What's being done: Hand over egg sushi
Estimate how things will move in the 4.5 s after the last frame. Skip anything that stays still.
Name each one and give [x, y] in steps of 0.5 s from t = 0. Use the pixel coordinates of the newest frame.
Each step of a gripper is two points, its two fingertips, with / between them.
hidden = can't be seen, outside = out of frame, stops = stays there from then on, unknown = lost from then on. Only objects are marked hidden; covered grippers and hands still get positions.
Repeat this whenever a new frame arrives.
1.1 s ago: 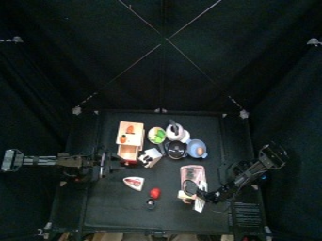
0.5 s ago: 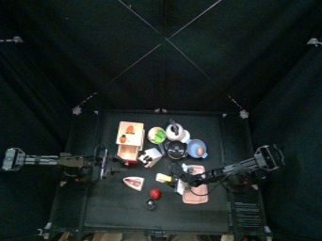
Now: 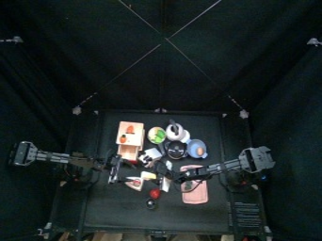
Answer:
yellow egg sushi: [148, 176] [145, 174] [144, 171] [144, 171] [144, 171] [144, 171] [144, 171] [143, 170] stops
robot's left gripper: [135, 169]/[131, 181] [137, 163]/[135, 175] [135, 164]/[134, 177] [140, 163]/[139, 176] [142, 164]/[141, 177] [143, 163]/[142, 175] [143, 163]/[142, 175] [142, 163]/[142, 176] stops
robot's right gripper: [151, 181]/[152, 172] [146, 180]/[148, 170] [145, 176]/[148, 167] [145, 176]/[148, 167] [145, 177]/[148, 168] stops

